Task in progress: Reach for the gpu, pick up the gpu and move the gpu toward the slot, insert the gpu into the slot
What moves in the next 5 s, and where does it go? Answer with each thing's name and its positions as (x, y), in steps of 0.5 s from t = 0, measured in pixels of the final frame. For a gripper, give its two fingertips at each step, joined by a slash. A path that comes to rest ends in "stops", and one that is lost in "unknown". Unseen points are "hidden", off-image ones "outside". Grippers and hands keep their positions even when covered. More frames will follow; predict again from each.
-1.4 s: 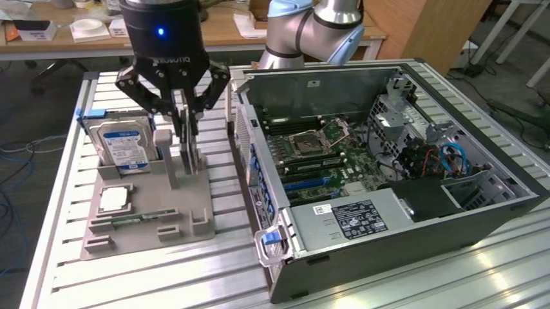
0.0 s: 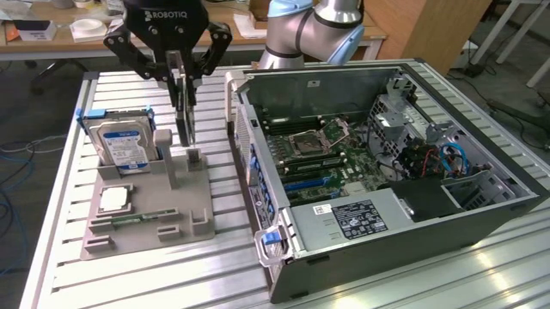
graphics card: (185, 112) (198, 109) (211, 107) (224, 105) (237, 103) (250, 101) (262, 99) (273, 97) (282, 95) (292, 93) (303, 91)
gripper: (191, 106)/(178, 107) (201, 102)/(188, 103) (216, 99)/(203, 100) (228, 97)/(216, 98) (240, 95)/(228, 96) (252, 94)/(240, 94) (263, 92)/(251, 93) (272, 91)/(261, 92) (283, 90)/(272, 90) (294, 89)/(283, 89) (305, 88)/(294, 88)

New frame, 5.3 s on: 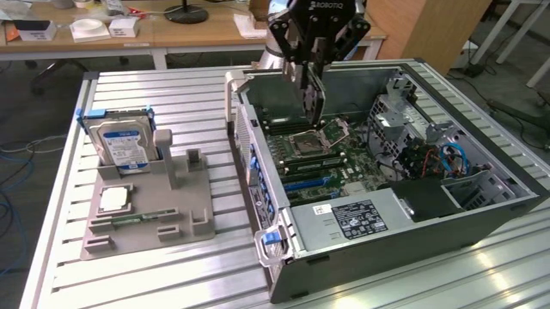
graphics card: (310, 90) (323, 88) (333, 87) (343, 86) (351, 84) (356, 83) stops
gripper: (312, 87)/(302, 88) (325, 86)/(314, 86) (336, 85)/(326, 85) (345, 84)/(335, 85) (355, 84)/(345, 84) (364, 83)/(355, 83) stops

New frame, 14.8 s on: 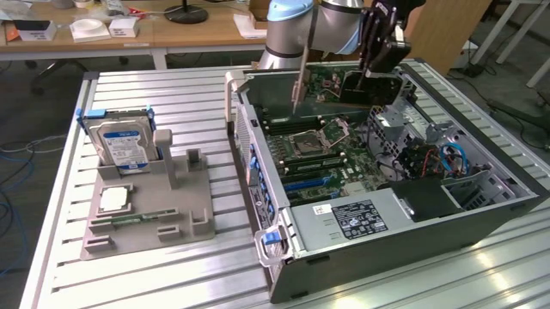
graphics card: (349, 87) (349, 88) (348, 89) (348, 90) (347, 95) (346, 100) (345, 104) (343, 109) (341, 112) (339, 115) (335, 118)
gripper: (360, 85)/(362, 90) (360, 85)/(363, 91) (359, 85)/(363, 91) (359, 85)/(363, 91) (357, 89)/(362, 95) (356, 94)/(361, 100) (355, 100)/(360, 106) (353, 103)/(358, 109) (350, 108)/(354, 114) (347, 112)/(352, 118) (345, 113)/(349, 119)

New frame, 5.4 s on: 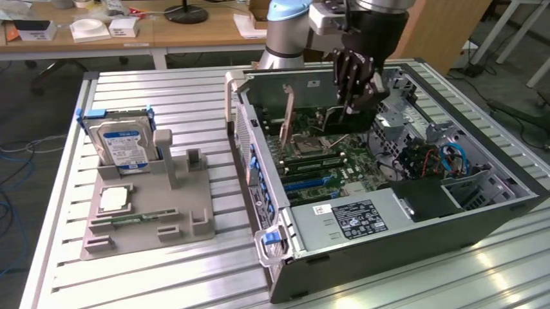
graphics card: (331, 121) (329, 125) (327, 130) (324, 135) (322, 138) (321, 142) (320, 145) (319, 148) (318, 152) (317, 155) (315, 158)
gripper: (340, 117)/(344, 123) (338, 121)/(342, 127) (335, 125)/(339, 131) (333, 129)/(338, 135) (328, 133)/(332, 139) (327, 137)/(330, 143) (326, 141)/(329, 147) (325, 144)/(328, 151) (324, 149)/(328, 156) (324, 153)/(327, 160) (322, 156)/(326, 163)

